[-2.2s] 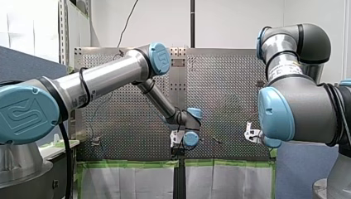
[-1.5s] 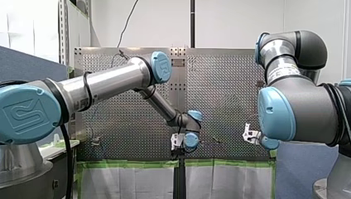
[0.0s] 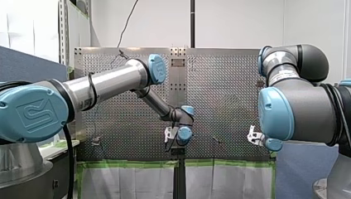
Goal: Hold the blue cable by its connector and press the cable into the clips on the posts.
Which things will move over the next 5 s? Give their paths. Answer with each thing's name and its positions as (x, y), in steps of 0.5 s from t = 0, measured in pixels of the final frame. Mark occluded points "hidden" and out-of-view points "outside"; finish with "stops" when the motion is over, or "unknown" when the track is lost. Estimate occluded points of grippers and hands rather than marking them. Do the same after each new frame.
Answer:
blue cable with connector: (132, 103) (132, 104) (136, 104) (140, 104) (144, 104) stops
robot's left gripper: (186, 134) (185, 136) (192, 140) (206, 142) (216, 145) (219, 141) (219, 145) (220, 144) (219, 145) (217, 146) (218, 136)
robot's right gripper: (260, 138) (261, 137) (260, 137) (258, 138) (256, 139) (255, 139) stops

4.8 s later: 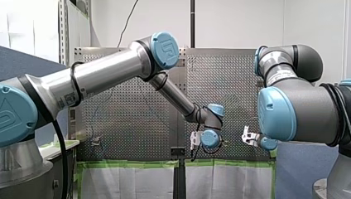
blue cable with connector: (146, 104) (145, 103) (143, 101) (141, 100) (139, 99) (138, 98) (139, 102) (141, 106) (142, 107) stops
robot's left gripper: (218, 141) (218, 133) (210, 128) (204, 122) (198, 115) (191, 110) (187, 104) (182, 96) (176, 89) (167, 88) (159, 89)
robot's right gripper: (254, 139) (253, 139) (252, 139) (251, 139) (250, 139) (249, 139) (249, 139) (248, 138) (244, 132) (241, 126) (241, 112)

